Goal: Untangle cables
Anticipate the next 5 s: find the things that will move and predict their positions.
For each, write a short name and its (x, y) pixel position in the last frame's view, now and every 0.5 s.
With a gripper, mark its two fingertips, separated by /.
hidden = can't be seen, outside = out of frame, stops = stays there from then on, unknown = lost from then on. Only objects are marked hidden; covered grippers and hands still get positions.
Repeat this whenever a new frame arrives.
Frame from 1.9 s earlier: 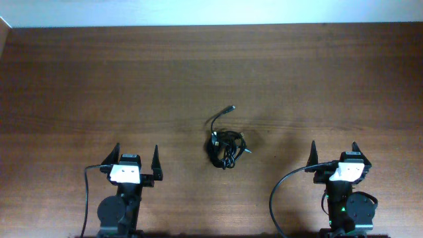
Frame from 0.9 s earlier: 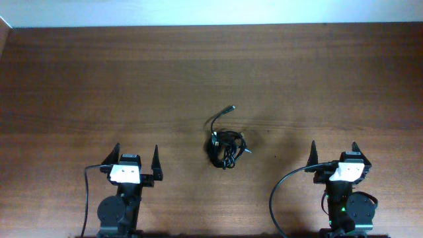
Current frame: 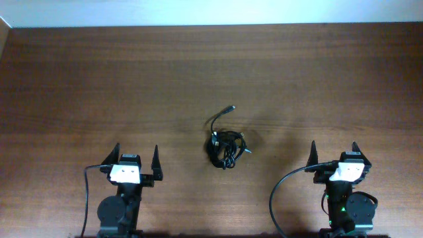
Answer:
thick black USB cable: (226, 148) (226, 148) (226, 148) (226, 148) (226, 148) (227, 148) (228, 148) (219, 148) (215, 153) (214, 156) (215, 157)
thin black cable with small plug: (225, 143) (225, 143) (225, 143) (225, 143) (225, 143) (225, 144) (224, 147) (214, 148) (209, 151) stops
long black cable: (225, 150) (225, 150) (225, 150) (225, 150) (225, 150) (225, 150) (225, 151) (216, 151) (211, 156) (210, 159) (212, 159)
robot's left gripper: (120, 144)/(156, 147) (120, 144)/(156, 147) (120, 144)/(156, 147) (125, 155)/(162, 162) (167, 153)/(193, 170) (171, 170)/(182, 142) (216, 173)/(221, 159) (207, 160)/(208, 159) (193, 163)/(203, 158) (195, 155)/(205, 150) (207, 148)/(207, 148)
robot's right gripper: (315, 142)/(352, 143) (315, 142)/(352, 143) (315, 142)/(352, 143) (315, 142)/(352, 143) (315, 142)/(352, 143) (315, 142)/(352, 143) (315, 142)/(352, 143) (315, 142)/(352, 143) (270, 171)/(284, 158) (262, 196)/(268, 176) (263, 193)/(265, 184)

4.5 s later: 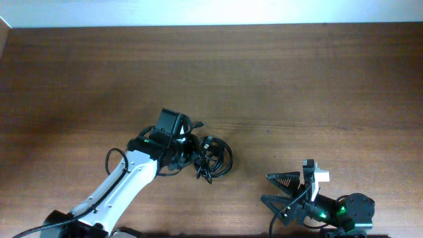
thick black USB cable: (213, 156) (215, 157) (222, 159) (220, 165) (222, 168) (224, 170) (224, 168) (221, 167) (218, 150) (214, 163) (211, 180)
thin black cable with small plug: (208, 153) (211, 152) (219, 150) (217, 156) (214, 165) (214, 172) (216, 169) (213, 167) (212, 155) (209, 160) (208, 172)
long black cable: (210, 159) (212, 159) (219, 161) (216, 168) (217, 172) (219, 174) (214, 171) (198, 167) (201, 165) (192, 176) (186, 193)
robot's left gripper: (194, 157)/(205, 152) (205, 149)/(205, 149) (217, 135)/(217, 135) (209, 139)/(209, 139) (198, 136)/(198, 136) (165, 166)/(188, 151) (201, 164)/(220, 168) (208, 171)/(208, 171) (202, 157)/(202, 157) (204, 149)/(204, 149) (199, 151)/(202, 151)
robot's right gripper: (262, 196)/(268, 176) (263, 193)/(265, 184) (269, 172)/(271, 173) (253, 171)/(264, 180) (233, 178)/(248, 188) (256, 174)/(269, 183) (273, 181)/(288, 193) (274, 181)/(288, 192) (221, 165)/(233, 166) (219, 172)/(232, 177) (249, 149)/(249, 149)

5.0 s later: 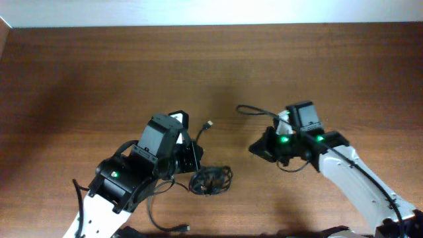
thick black USB cable: (211, 180) (206, 173) (211, 170) (217, 158) (219, 160) (226, 162) (224, 160) (219, 149) (216, 140) (254, 129) (266, 140)
thin black cable with small plug: (208, 172) (204, 170) (208, 168) (212, 156) (214, 158) (220, 161) (220, 160) (211, 143) (206, 133) (217, 129) (227, 144)
long black cable: (186, 193) (185, 185) (188, 181) (193, 173) (196, 174) (200, 175) (200, 173) (199, 158) (197, 148) (197, 137) (206, 147)
robot's left gripper: (199, 151)/(202, 151) (189, 165)/(208, 159) (194, 179)/(194, 179) (201, 157)/(201, 157) (196, 166)/(202, 157) (195, 185)/(209, 172) (202, 169)/(202, 169) (192, 129)/(192, 129) (198, 120)/(198, 120) (161, 111)/(161, 111) (149, 140)/(149, 140)
robot's right gripper: (249, 149)/(249, 149) (263, 172)/(263, 172) (267, 179)/(271, 180) (235, 170)/(239, 173) (228, 163)/(233, 167) (238, 171)/(249, 175) (246, 167)/(258, 172) (257, 165)/(266, 175) (225, 139)/(231, 147) (261, 133)/(261, 133) (340, 155)/(340, 155)

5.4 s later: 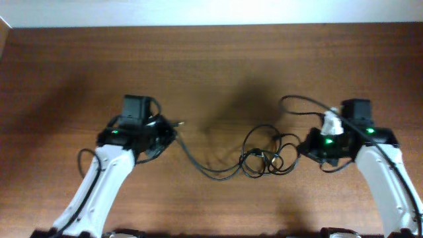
thick black USB cable: (270, 153) (274, 157) (275, 157) (276, 157) (278, 157) (274, 152) (252, 124) (248, 117) (246, 113) (246, 119) (216, 110)
thin black cable with small plug: (235, 161) (241, 157) (241, 156) (241, 156) (241, 156) (241, 154) (227, 146) (227, 145) (234, 143) (246, 141) (254, 154)
long black cable: (215, 160) (207, 157) (204, 156) (204, 156) (204, 156) (204, 155) (195, 150) (195, 149) (199, 147) (209, 145) (215, 152)
robot's left gripper: (174, 135)/(174, 134) (186, 167)/(213, 155) (216, 171)/(241, 169) (258, 157)/(271, 159) (265, 167)/(277, 167) (267, 149)/(267, 149) (231, 124)/(231, 124) (232, 117)/(232, 117) (216, 128)/(216, 128) (186, 113)/(186, 113) (126, 91)/(126, 91)
robot's right gripper: (297, 149)/(298, 149) (293, 148)/(318, 153) (325, 193)/(361, 212) (322, 194)/(357, 213) (321, 194)/(356, 214) (315, 197)/(348, 216) (301, 177)/(323, 189) (277, 157)/(291, 153) (252, 141)/(252, 141) (321, 127)/(322, 127) (303, 135)/(304, 135)

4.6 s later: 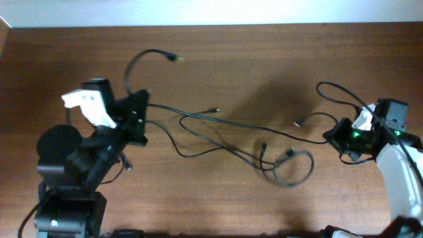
thick black USB cable: (221, 121) (215, 108) (231, 119) (226, 116) (225, 114) (242, 119) (343, 98) (409, 99) (415, 100) (411, 99) (411, 98)
robot's left gripper: (151, 94)/(151, 94) (147, 93)/(147, 93) (205, 112)/(205, 112) (214, 117)/(214, 117) (214, 117)/(214, 117) (201, 132)/(222, 119) (191, 135)/(215, 119) stops
robot's right gripper: (325, 135)/(326, 135) (288, 136)/(288, 136) (246, 141)/(246, 141) (228, 132)/(228, 133) (224, 122)/(228, 128) (234, 127)/(234, 127) (336, 104)/(336, 104) outside outside outside (412, 105)/outside

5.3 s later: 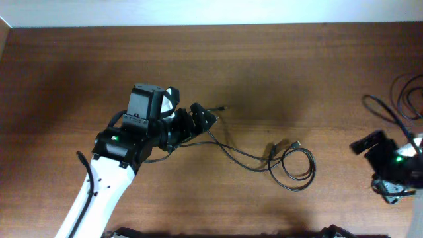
thin black cable with small plug: (254, 155) (254, 155) (254, 155) (253, 157) (247, 164) (244, 165) (249, 157) (256, 147) (260, 136) (268, 135) (270, 132)
long black cable: (215, 152) (215, 152) (215, 152) (215, 152) (214, 151) (211, 148) (205, 139) (198, 129) stops
robot's left gripper: (191, 134)/(215, 119) (191, 134)/(215, 119) (191, 134)/(215, 119) (191, 134)/(215, 119) (163, 149)/(189, 129) (199, 144)/(199, 144) (188, 133)/(214, 122) (245, 153)/(268, 167) (253, 131)/(267, 136) (232, 131)/(252, 140) (281, 143)/(289, 156)
robot's right gripper: (351, 146)/(373, 179) (271, 169)/(296, 181) (262, 176)/(287, 187) (261, 178)/(269, 182) (253, 188)/(253, 188) (253, 189)/(253, 190) (283, 160)/(283, 160) (310, 73)/(311, 73) (323, 65)/(323, 65) (351, 57)/(351, 57) (344, 62)/(345, 62)

